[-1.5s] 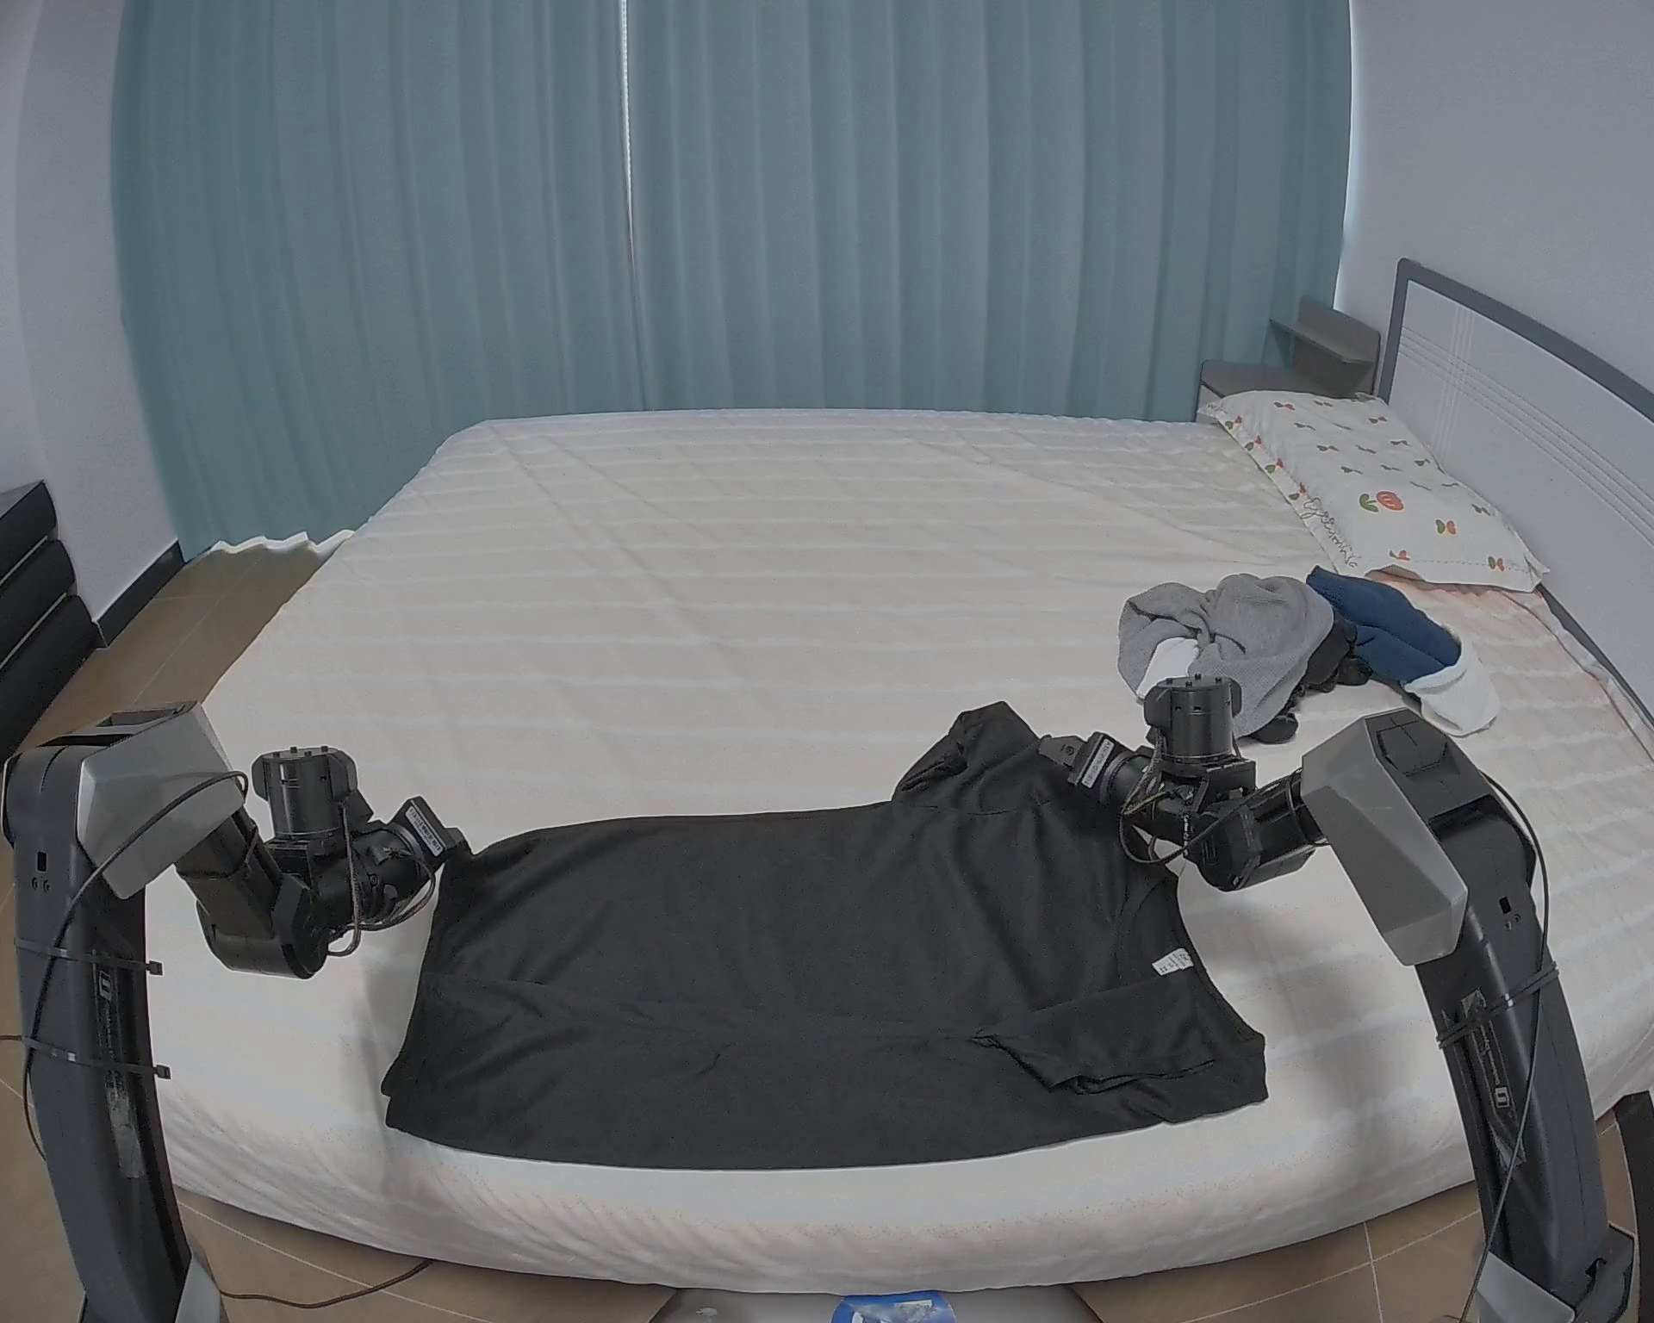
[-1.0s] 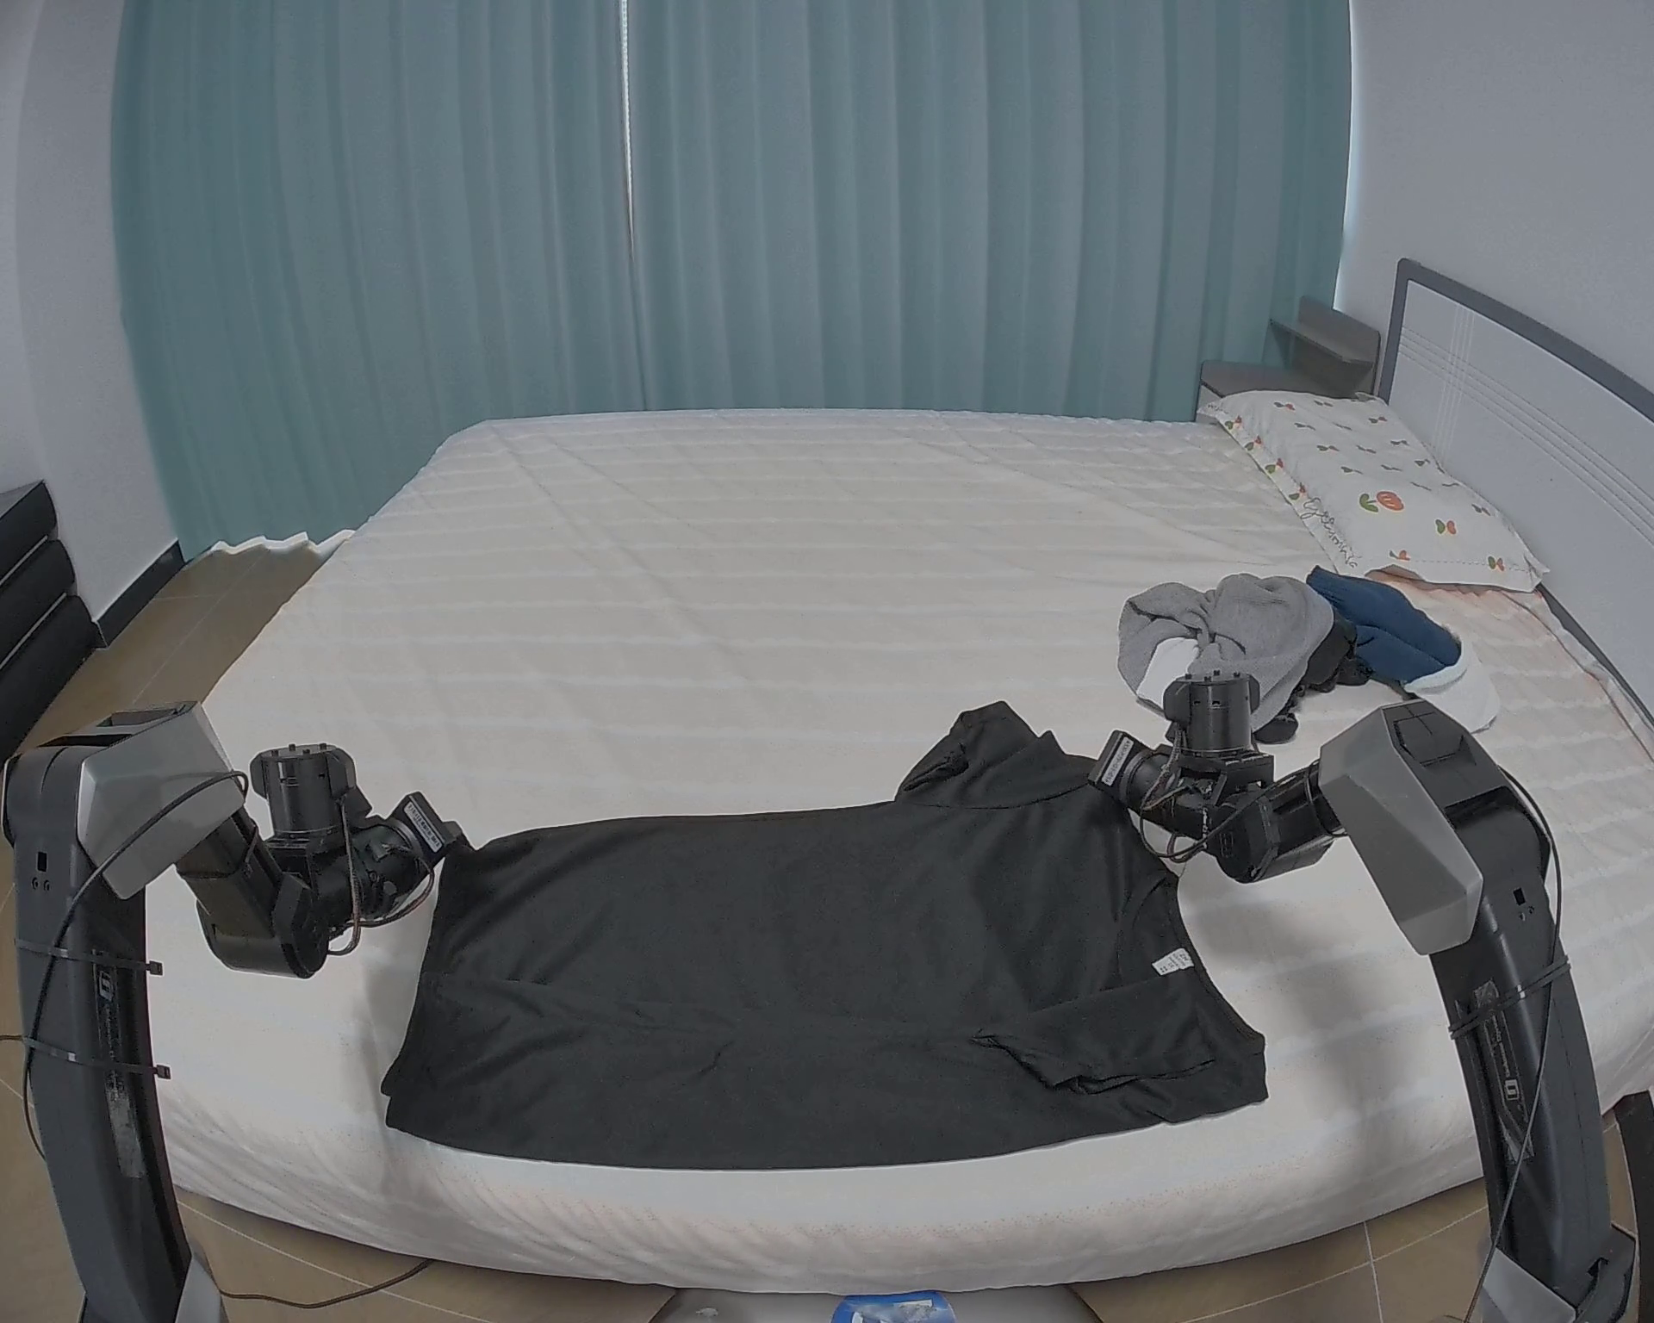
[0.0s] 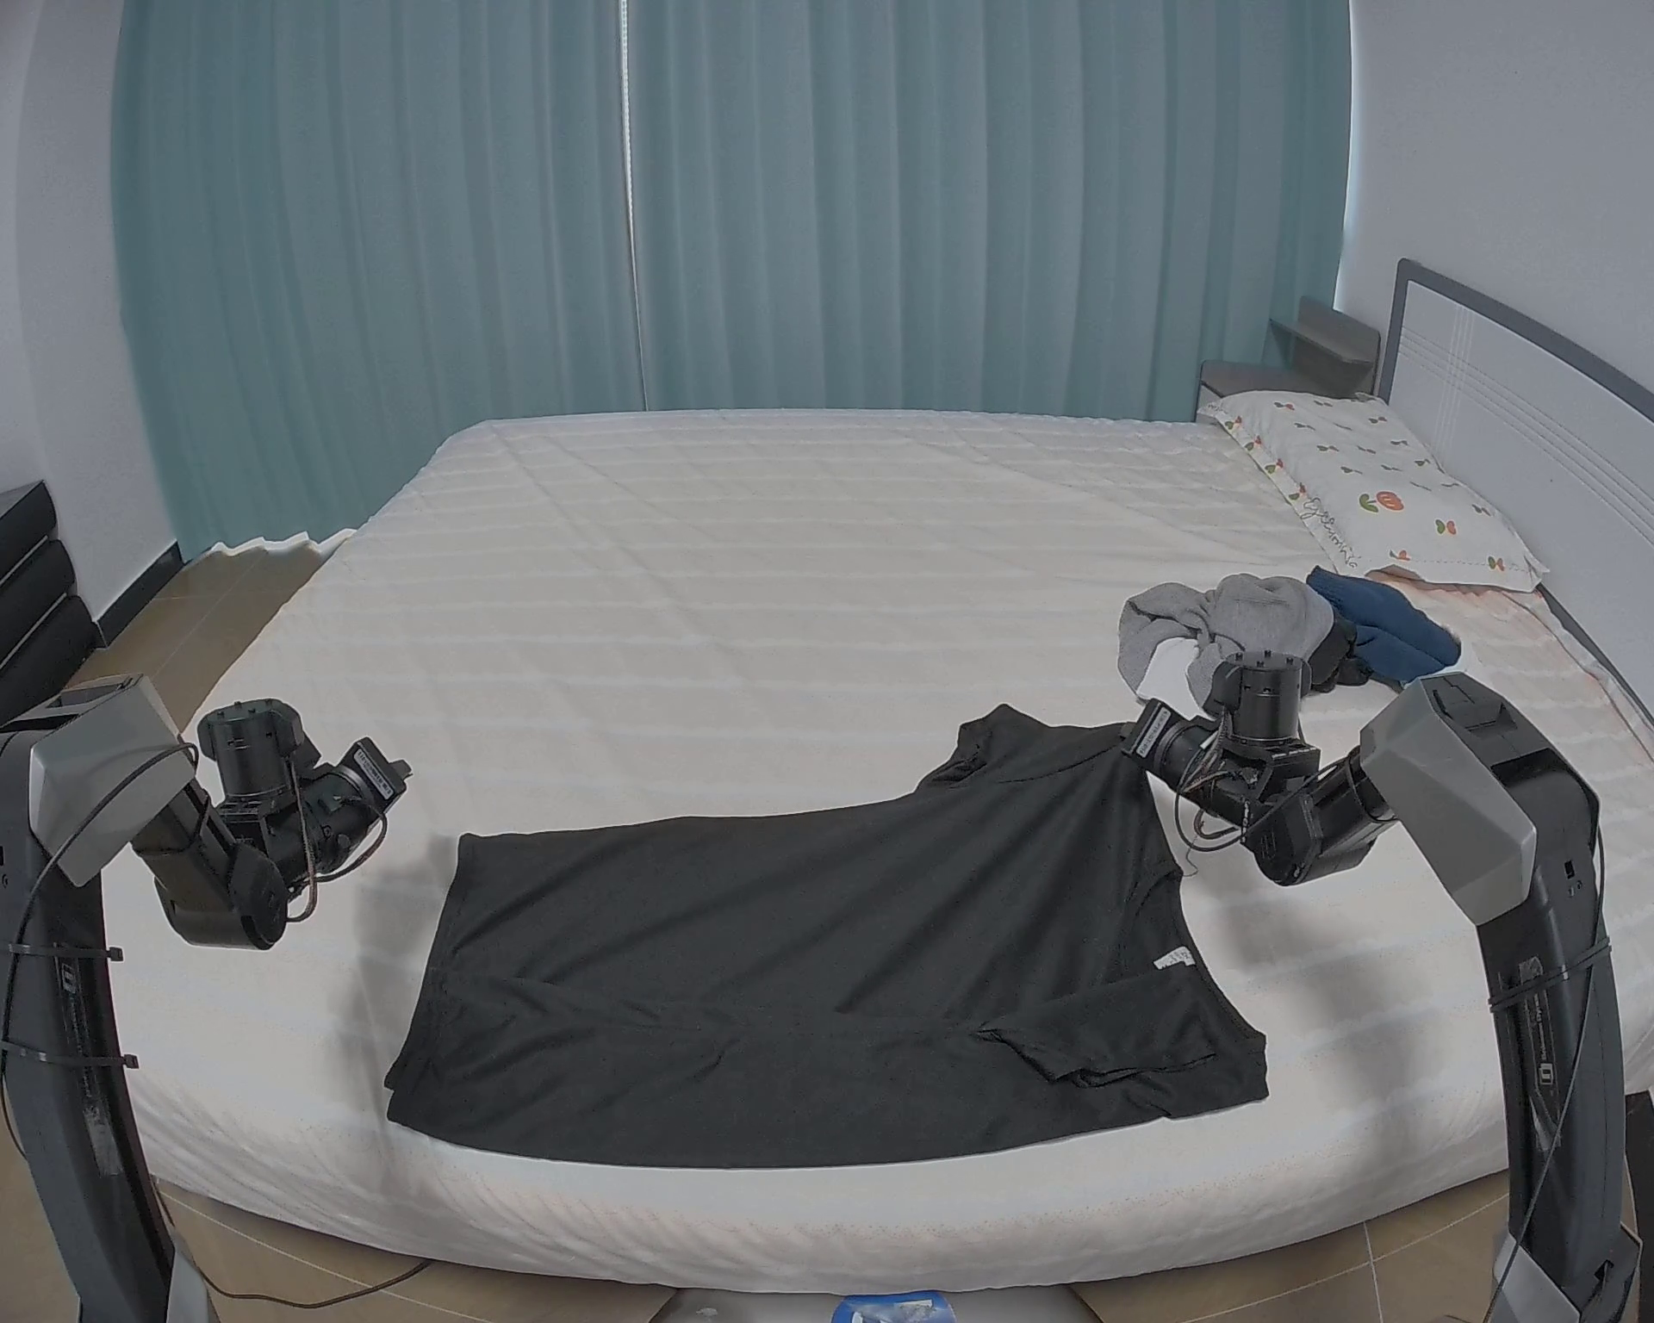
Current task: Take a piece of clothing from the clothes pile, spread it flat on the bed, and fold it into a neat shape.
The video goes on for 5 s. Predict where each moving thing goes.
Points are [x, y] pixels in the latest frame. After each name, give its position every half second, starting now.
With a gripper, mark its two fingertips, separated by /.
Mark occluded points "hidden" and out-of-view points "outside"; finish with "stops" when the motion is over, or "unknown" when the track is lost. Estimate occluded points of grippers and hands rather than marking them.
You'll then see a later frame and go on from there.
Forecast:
black T-shirt: [845, 964] [845, 965] [845, 966] [845, 965] [841, 959] [831, 946] [825, 942] [826, 956] [829, 988] [832, 1002] [834, 1011]
robot's left gripper: [406, 773]/[409, 769] [429, 820]/[478, 767] [450, 850]/[511, 788] [474, 849]/[510, 815] [462, 820]/[466, 817] [438, 780]/[441, 776] [426, 779]/[430, 774] [411, 780]/[414, 776] [413, 834]/[417, 831] [402, 905]/[406, 905] [406, 954]/[411, 954]
robot's right gripper: [1134, 719]/[1137, 722] [1121, 740]/[1124, 743] [1119, 744]/[1123, 746] [1119, 746]/[1123, 748] [1122, 732]/[1126, 734] [1140, 706]/[1143, 709] [1138, 724]/[1141, 726] [1165, 738]/[1168, 741] [1170, 827]/[1174, 828] [1179, 913]/[1183, 913] [1182, 951]/[1186, 952]

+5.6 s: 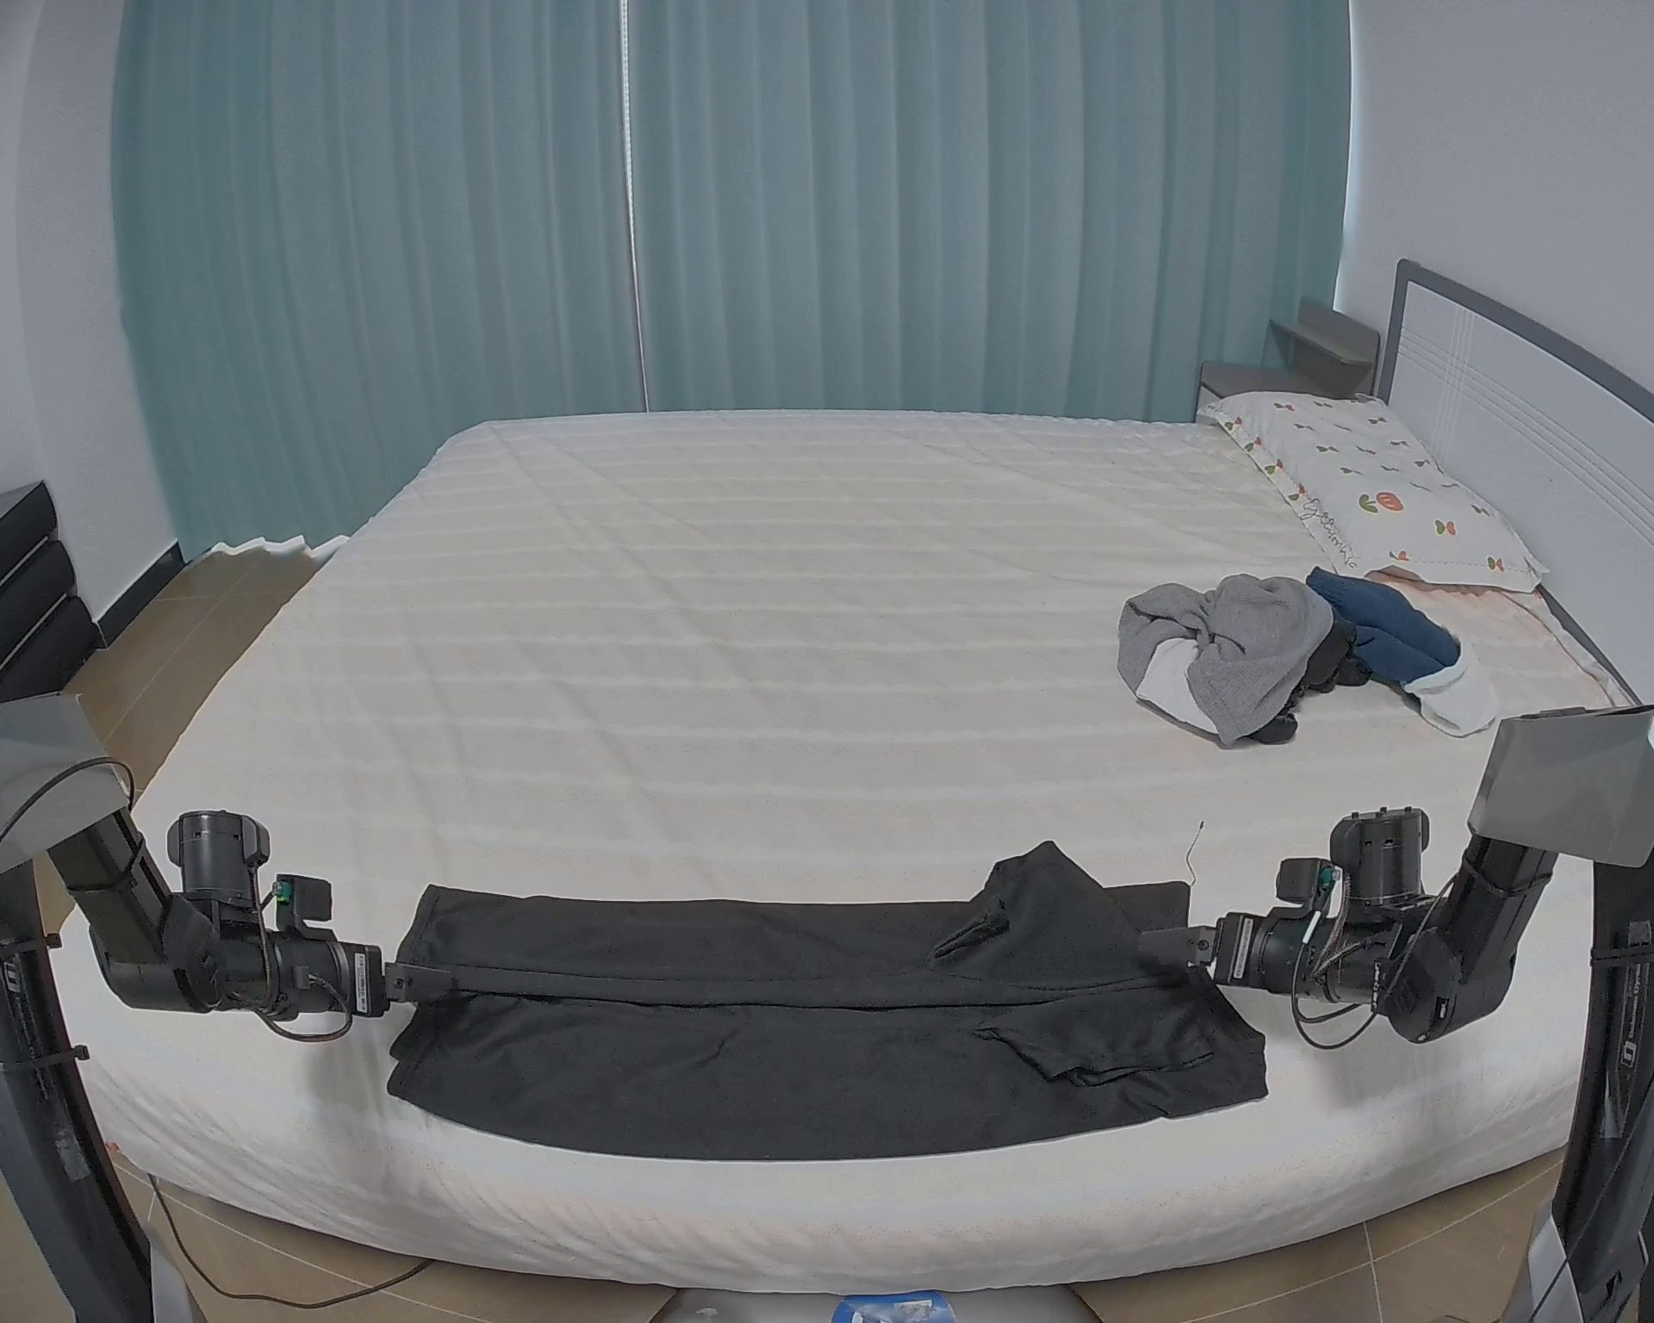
robot's left gripper: [367, 968]/[446, 980] [365, 940]/[439, 917] [417, 893]/[483, 831] [431, 905]/[491, 853] [453, 873]/[457, 870] [443, 873]/[447, 870] [439, 860]/[441, 856] [419, 852]/[421, 848] [403, 895]/[448, 834] [399, 912]/[452, 839] [400, 918]/[453, 845]
robot's right gripper: [1149, 927]/[1220, 939] [1154, 855]/[1212, 906] [1150, 853]/[1200, 921] [1151, 864]/[1201, 930] [1150, 848]/[1200, 914] [1163, 874]/[1173, 887] [1178, 834]/[1181, 838] [1183, 844]/[1185, 847] [1157, 831]/[1200, 878] [1128, 834]/[1176, 877] [1080, 878]/[1137, 901]

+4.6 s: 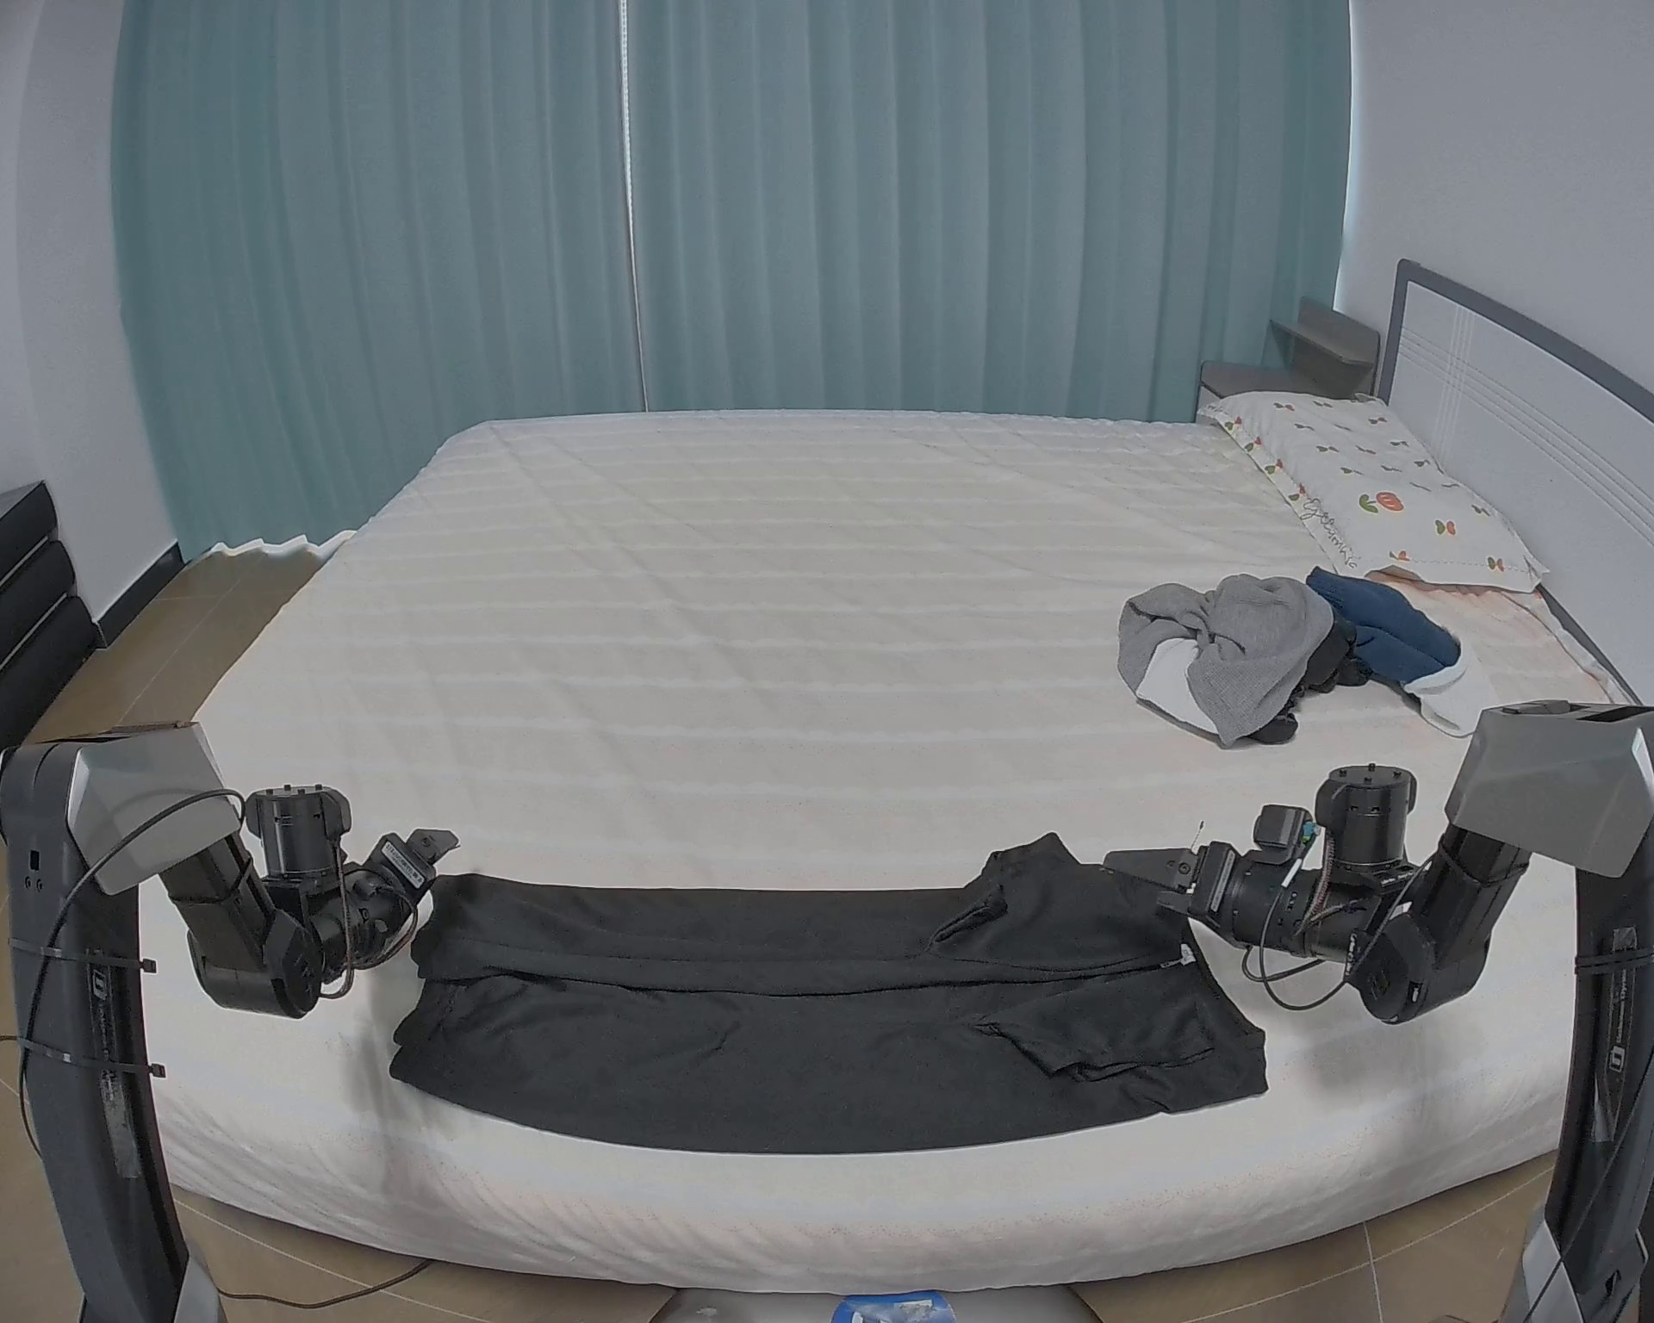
robot's left gripper: [399, 915]/[452, 842] [400, 918]/[453, 845] [400, 917]/[453, 844] [400, 916]/[453, 843] [399, 915]/[451, 842] [398, 913]/[451, 840] [399, 914]/[452, 841] [395, 910]/[448, 836] [383, 913]/[443, 842] [386, 963]/[456, 896] [399, 966]/[474, 903]
robot's right gripper: [1113, 848]/[1164, 886] [1079, 876]/[1136, 899] [1075, 878]/[1132, 900] [1112, 901]/[1116, 902] [1134, 912]/[1136, 913] [1095, 867]/[1154, 890] [1098, 897]/[1113, 902] [1130, 915]/[1133, 916] [1147, 937]/[1150, 938] [1137, 947]/[1159, 952] [1154, 887]/[1205, 912]

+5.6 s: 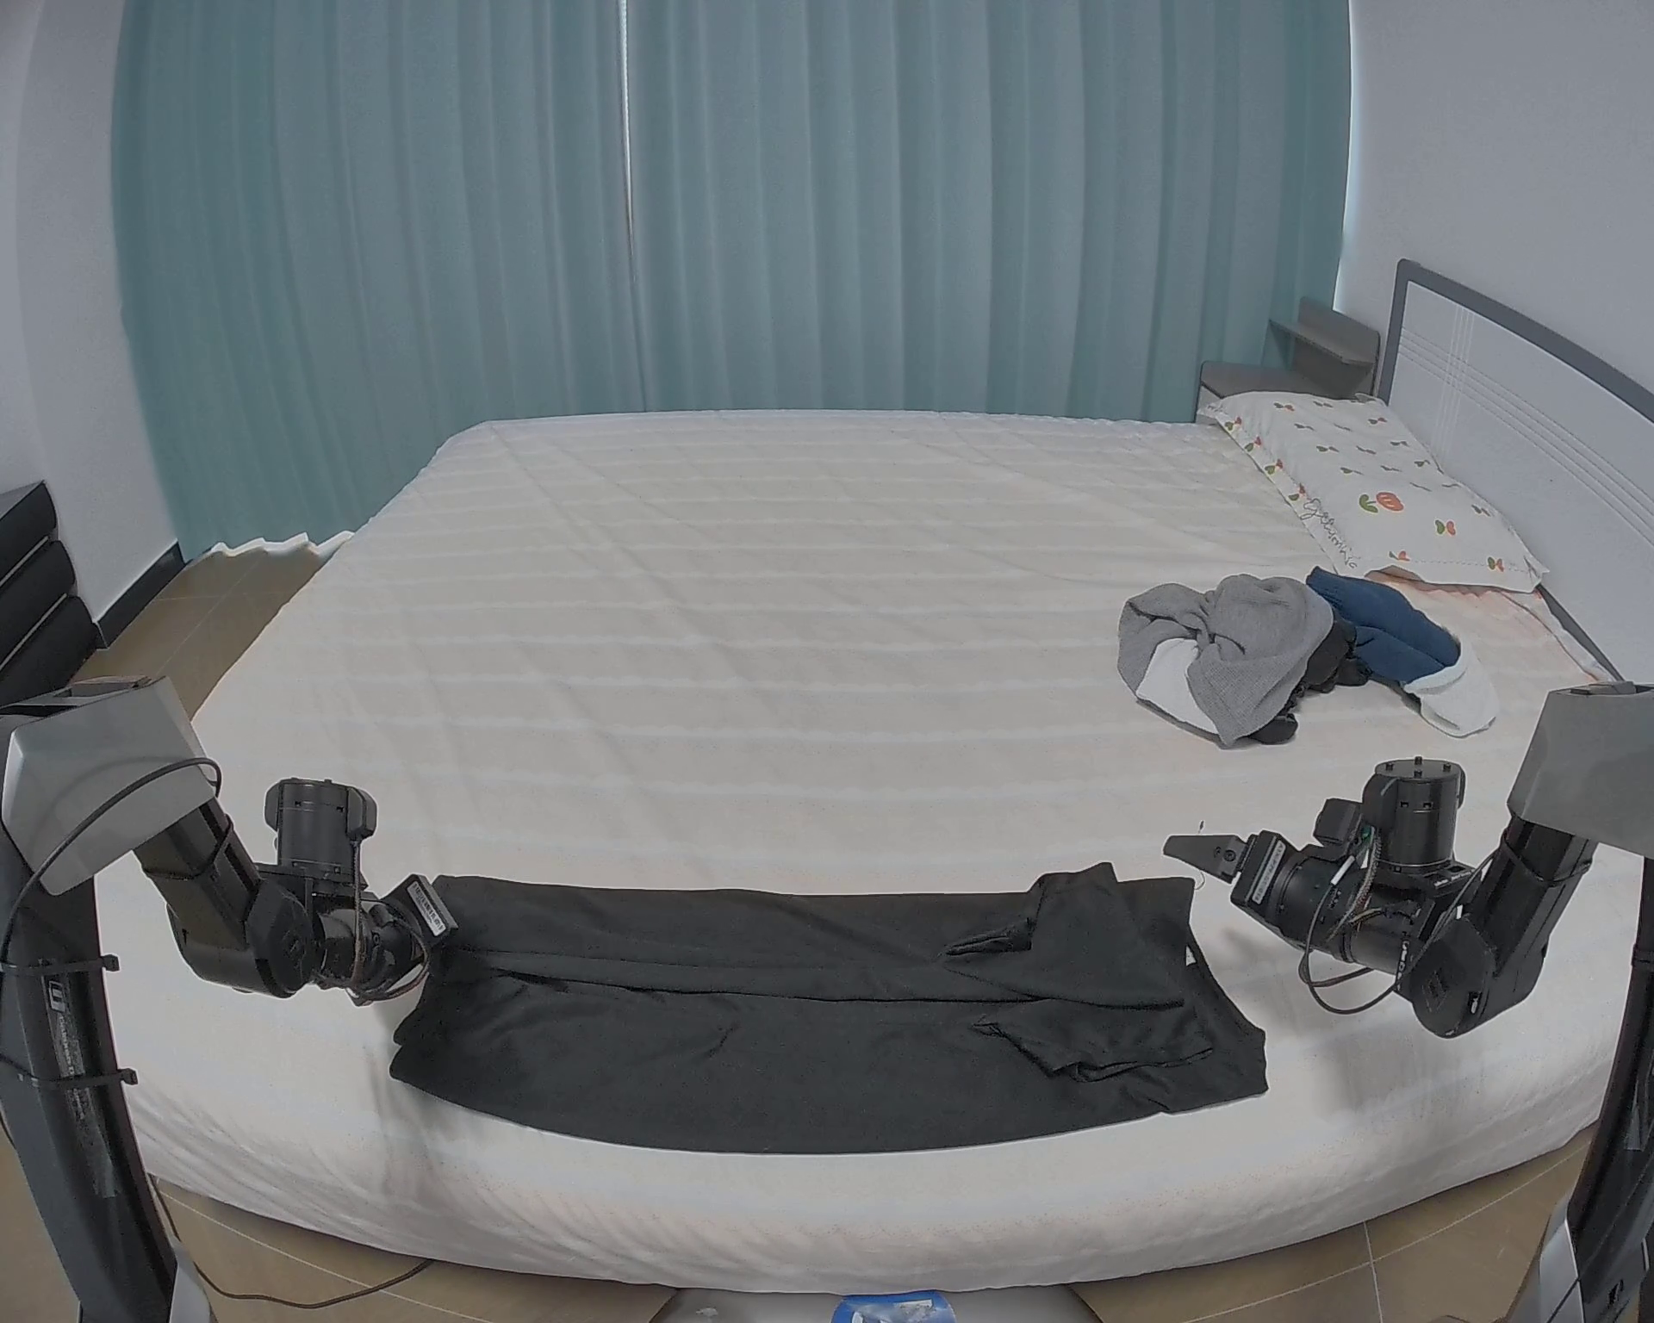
robot's left gripper: [434, 943]/[439, 939] [425, 913]/[429, 910] [418, 873]/[421, 869] [417, 871]/[421, 867] [417, 871]/[421, 867] [416, 871]/[420, 866] [415, 857]/[419, 853] [415, 842]/[418, 838] [416, 857]/[420, 853] stops
robot's right gripper: [1172, 833]/[1236, 881] [1128, 892]/[1198, 960] [1092, 932]/[1173, 1001] [1102, 948]/[1184, 1018] [1088, 947]/[1167, 1021] [1115, 972]/[1137, 992] [1136, 939]/[1140, 943] [1152, 890]/[1159, 898] [1115, 937]/[1189, 1024] [1087, 930]/[1155, 1012] [1119, 968]/[1123, 973]

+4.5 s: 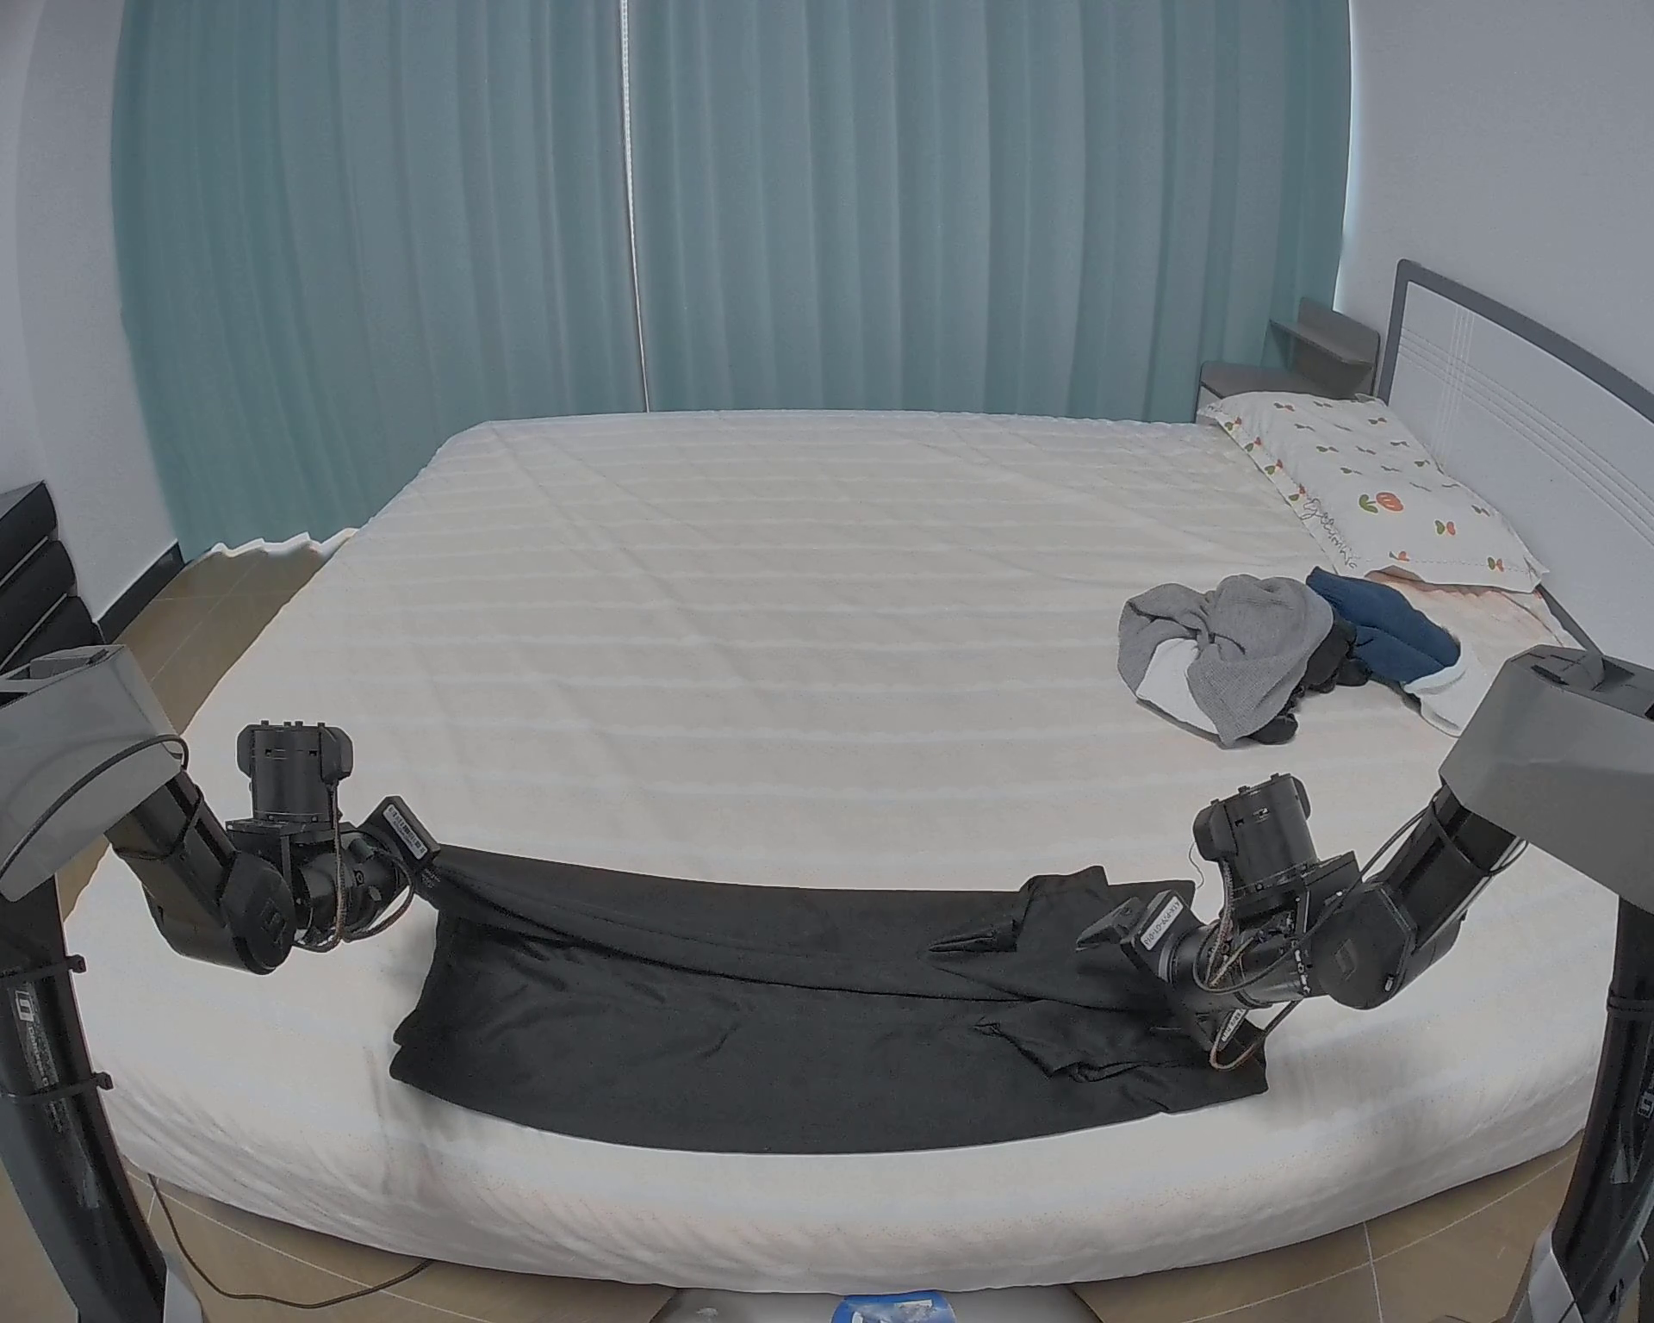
black T-shirt: [830, 1000] [830, 1000] [827, 990] [822, 964] [829, 997] [832, 1013] stops
robot's left gripper: [416, 860]/[420, 855] [416, 861]/[420, 856] [414, 854]/[418, 850] [411, 789]/[415, 784] [412, 833]/[416, 830] [414, 923]/[419, 921] [369, 970]/[461, 942] [374, 901]/[454, 842] [416, 902]/[491, 845] [440, 888]/[444, 884] [428, 896]/[432, 892]
robot's right gripper: [1087, 930]/[1155, 1012] [1119, 968]/[1123, 973] [1139, 916]/[1142, 921] [1147, 764]/[1150, 769] [1167, 872]/[1171, 875] [1174, 968]/[1178, 971] [1145, 953]/[1211, 991] [1149, 863]/[1223, 934] [1155, 833]/[1217, 910] [1150, 835]/[1209, 909] [1144, 826]/[1201, 898]

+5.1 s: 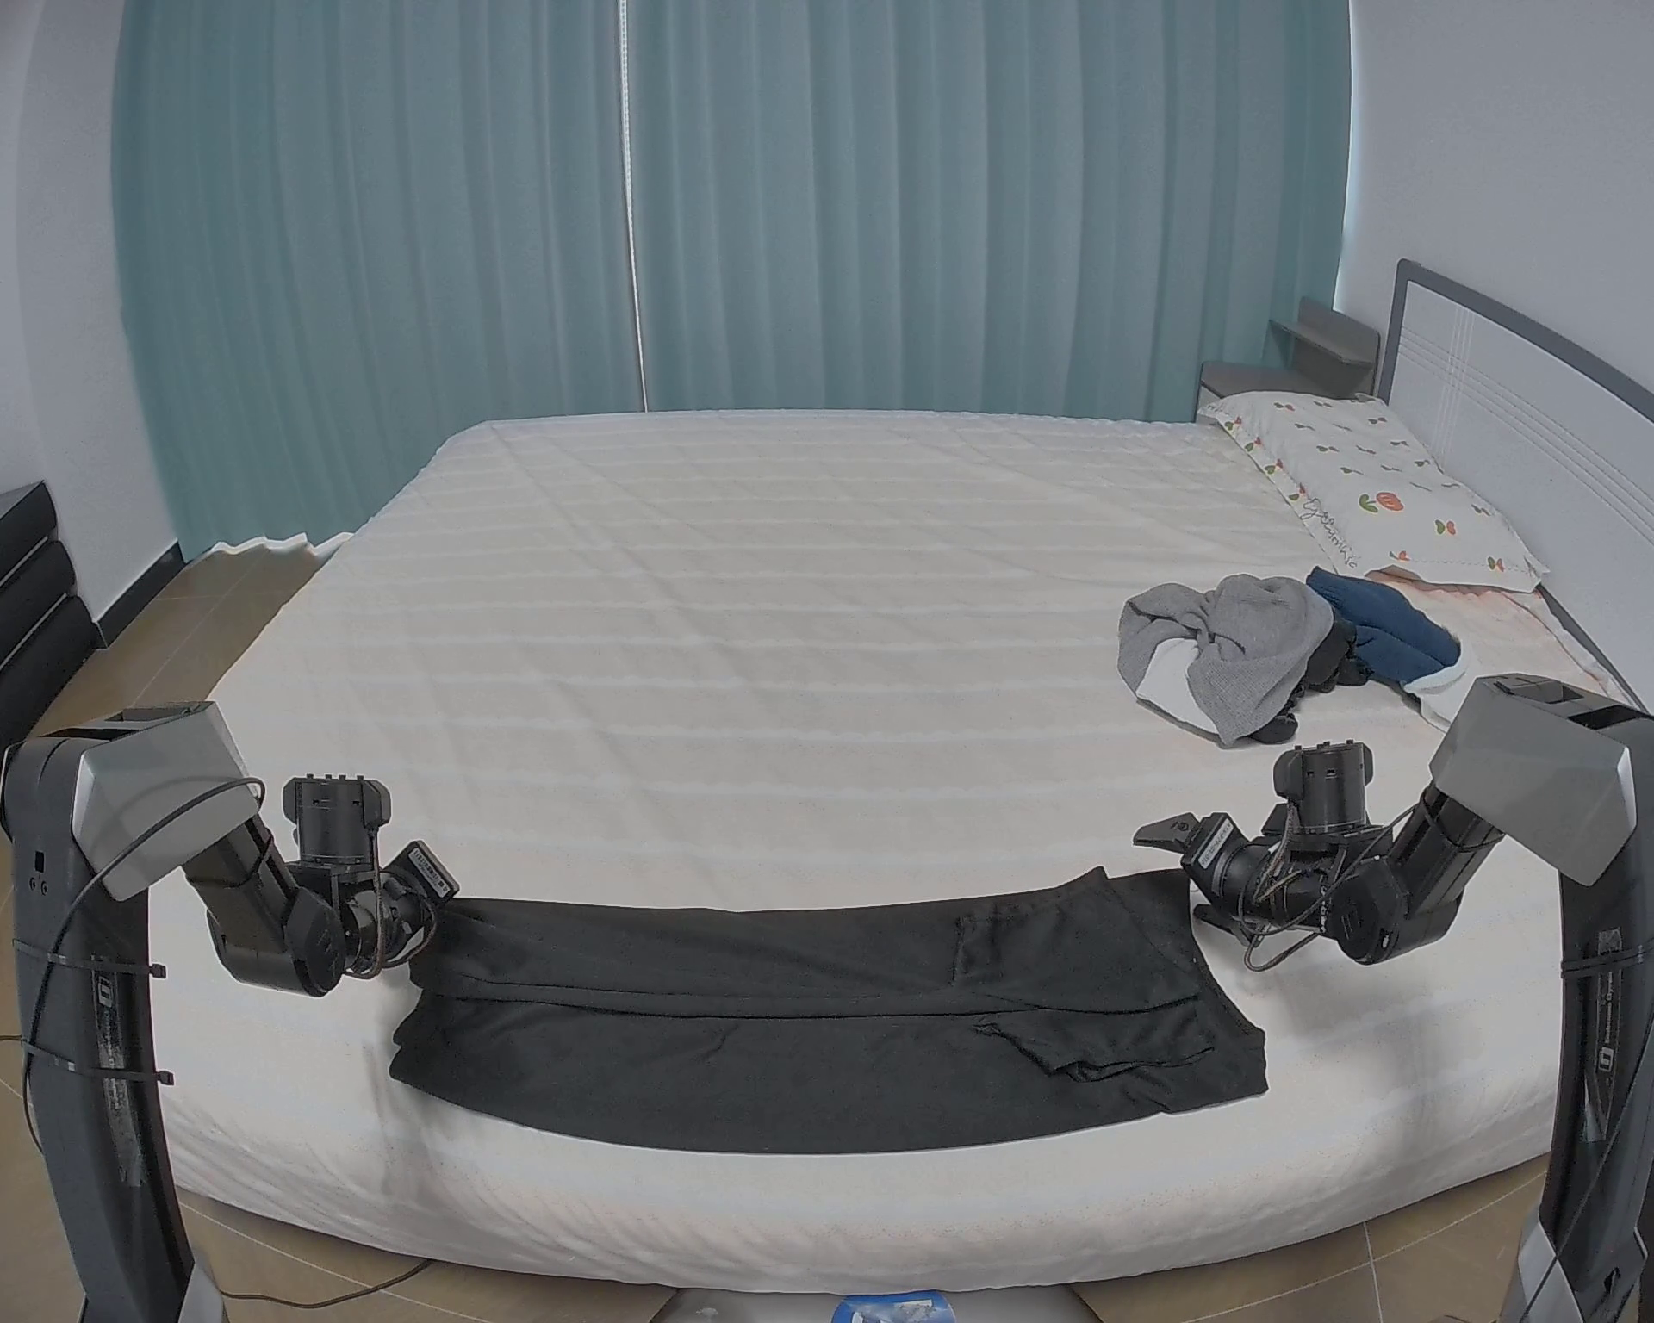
black T-shirt: [832, 1016] [832, 1016] [832, 1016] [832, 1009] [832, 992] [832, 977] stops
robot's left gripper: [428, 896]/[431, 892] [428, 902]/[432, 899] [419, 918]/[447, 892] [381, 898]/[444, 825] [386, 989]/[450, 915] [398, 1035]/[470, 967] [415, 1031]/[421, 1027] [399, 1053]/[408, 1048] [348, 1019]/[429, 959] [372, 961]/[440, 884] [413, 973]/[478, 902]
robot's right gripper: [1143, 827]/[1199, 898] [1167, 840]/[1169, 844] [1157, 826]/[1197, 879] [1188, 843]/[1241, 915] [1196, 907]/[1248, 982] [1193, 927]/[1247, 1003] [1193, 937]/[1248, 1012] [1188, 947]/[1244, 1020] stops

